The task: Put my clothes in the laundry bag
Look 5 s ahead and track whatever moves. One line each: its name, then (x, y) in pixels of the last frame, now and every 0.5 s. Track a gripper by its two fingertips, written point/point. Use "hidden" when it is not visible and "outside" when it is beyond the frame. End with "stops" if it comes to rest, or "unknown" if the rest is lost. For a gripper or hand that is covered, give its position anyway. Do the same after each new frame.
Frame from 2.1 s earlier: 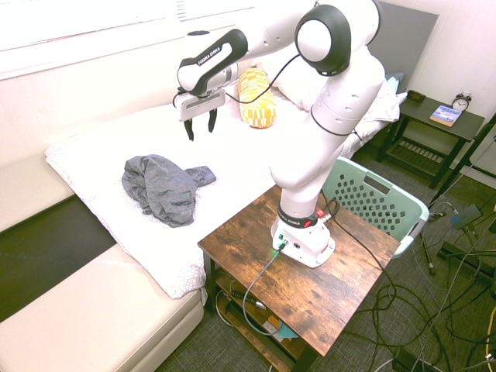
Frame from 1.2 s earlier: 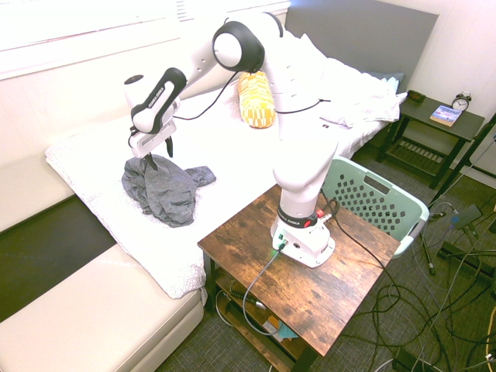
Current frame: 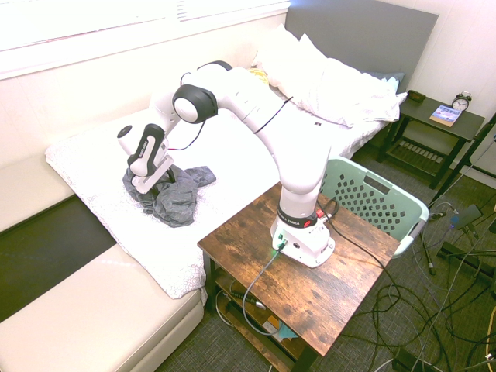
gray shirt: (166, 191) (168, 192) (170, 193) (177, 191) (208, 168) (276, 131) (332, 138) (355, 154) (345, 171) (338, 193) (332, 207)
robot gripper: (158, 197)/(174, 182) (165, 196)/(179, 185) (171, 194)/(181, 188) (180, 181)/(186, 177) (208, 135)/(214, 132) (278, 87)/(284, 83) (340, 94)/(345, 91) (362, 118)/(368, 115) (350, 135)/(359, 131) (329, 138)/(338, 131) (281, 139)/(290, 124)

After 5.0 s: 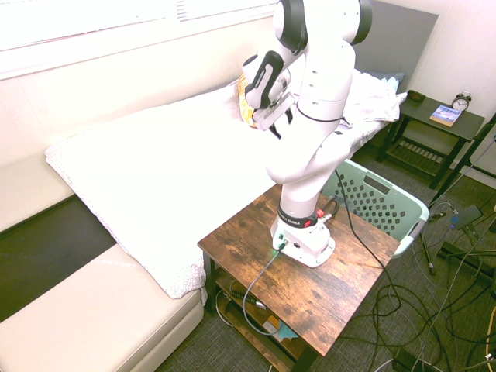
gray shirt: (332, 207) (332, 207) (332, 207) (332, 207) (332, 207) (332, 207) (332, 204) (334, 202) (336, 208) (338, 214) (339, 217)
robot gripper: (281, 139)/(290, 124) (281, 155)/(292, 141) (282, 171)/(295, 157) (283, 185)/(297, 171) (282, 184)/(293, 174) (284, 179)/(289, 175) (302, 169)/(306, 166) (320, 150)/(325, 147) (296, 130)/(306, 126) (273, 110)/(287, 105) (236, 103)/(252, 97)

